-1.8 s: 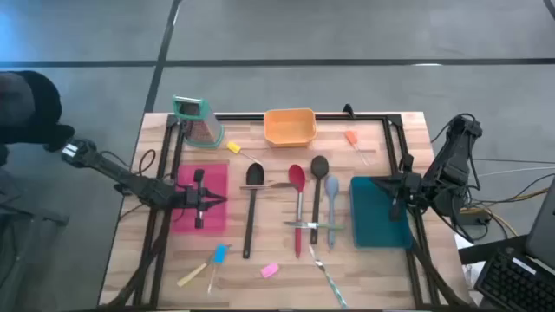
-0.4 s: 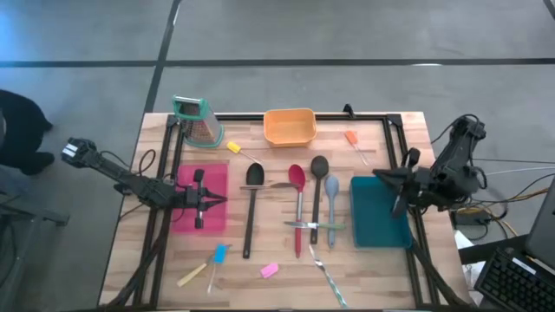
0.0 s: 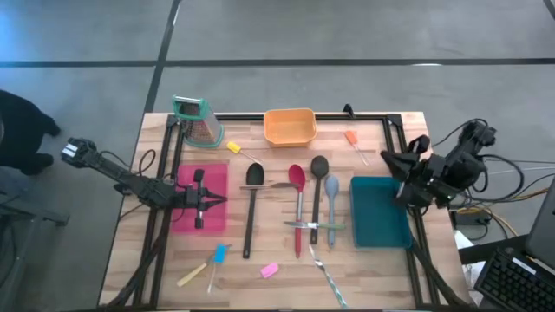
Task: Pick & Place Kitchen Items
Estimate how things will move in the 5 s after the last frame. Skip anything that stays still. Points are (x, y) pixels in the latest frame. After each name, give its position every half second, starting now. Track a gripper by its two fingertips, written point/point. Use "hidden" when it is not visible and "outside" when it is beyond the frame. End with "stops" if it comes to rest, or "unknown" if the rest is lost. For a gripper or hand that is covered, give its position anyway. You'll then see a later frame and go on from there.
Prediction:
robot's right gripper: (377, 156)/(378, 156) (345, 175)/(345, 174) (328, 189)/(328, 188) (339, 144)/(339, 144) (363, 124)/(364, 124) (360, 139)/(360, 139) (354, 137)/(354, 137) (351, 140)/(353, 137) (352, 143)/(356, 135) stops

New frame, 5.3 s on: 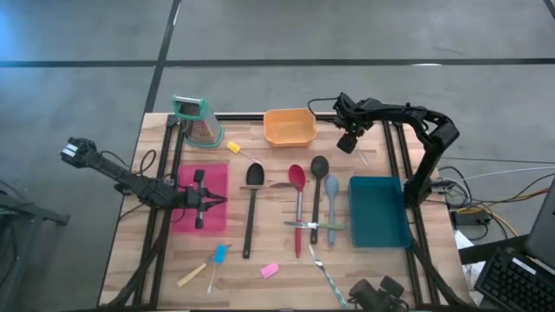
orange silicone brush: (356, 146) (355, 146) (359, 142) (361, 142) (362, 142) (362, 142) (362, 142) (362, 142) (361, 140) (356, 136) (356, 132)
robot's right gripper: (349, 140)/(354, 133) (350, 141)/(353, 135) (351, 139)/(352, 138) (352, 138)/(353, 137) (353, 138)/(354, 136) (354, 144)/(358, 135) (356, 144)/(358, 135) (354, 146)/(355, 141) (354, 140)/(354, 140) (350, 134)/(351, 134) (349, 128)/(349, 128)

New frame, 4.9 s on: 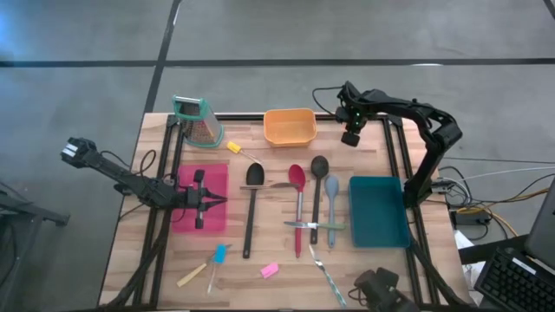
robot's right gripper: (350, 130)/(350, 129) (341, 122)/(341, 121) (321, 121)/(321, 121) (302, 124)/(302, 123) (287, 127)/(287, 126) (283, 133)/(283, 132) (278, 132)/(278, 132) (280, 138)/(280, 138) (284, 141)/(284, 141) (281, 141)/(280, 136) (281, 139)/(280, 129)

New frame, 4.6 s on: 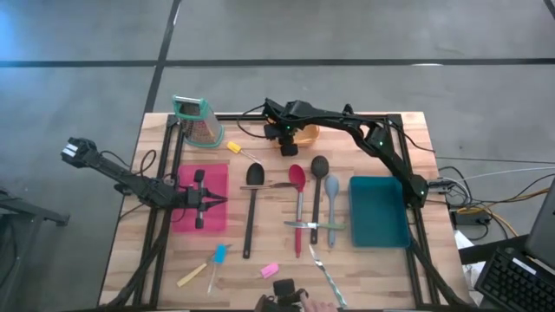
robot's right gripper: (282, 140)/(281, 134) (282, 140)/(281, 129) (290, 144)/(290, 134) (300, 154)/(300, 148) (317, 169)/(317, 167) (324, 206)/(324, 203) (320, 221)/(319, 215) (325, 224)/(324, 214) (324, 227)/(324, 216) (322, 230)/(322, 220) (322, 229)/(322, 222)

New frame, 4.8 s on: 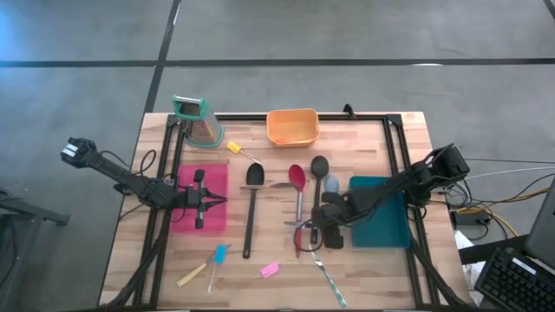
green-handled knife: (315, 225) (313, 225) (311, 225) (309, 223) (317, 203) (339, 200) (357, 202) (367, 203) (372, 205) stops
robot's right gripper: (321, 230)/(321, 221) (320, 227)/(320, 224) (319, 227)/(319, 224) (315, 223)/(315, 221) (320, 204)/(321, 202) (349, 207)/(351, 205) (361, 210)/(363, 208) (373, 212)/(375, 211) (378, 214)/(379, 213) (376, 214)/(378, 213) (373, 217)/(376, 215)

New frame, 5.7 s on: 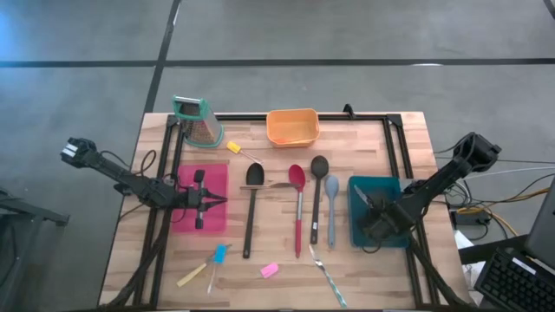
robot's right gripper: (370, 211)/(375, 208) (354, 198)/(356, 197) (342, 186)/(342, 186) (339, 191)/(339, 190) (323, 183)/(323, 183) (315, 167)/(318, 164) (310, 172)/(319, 167) (310, 180)/(319, 177) (312, 183)/(320, 180) (312, 181)/(321, 177) (314, 179)/(322, 175)

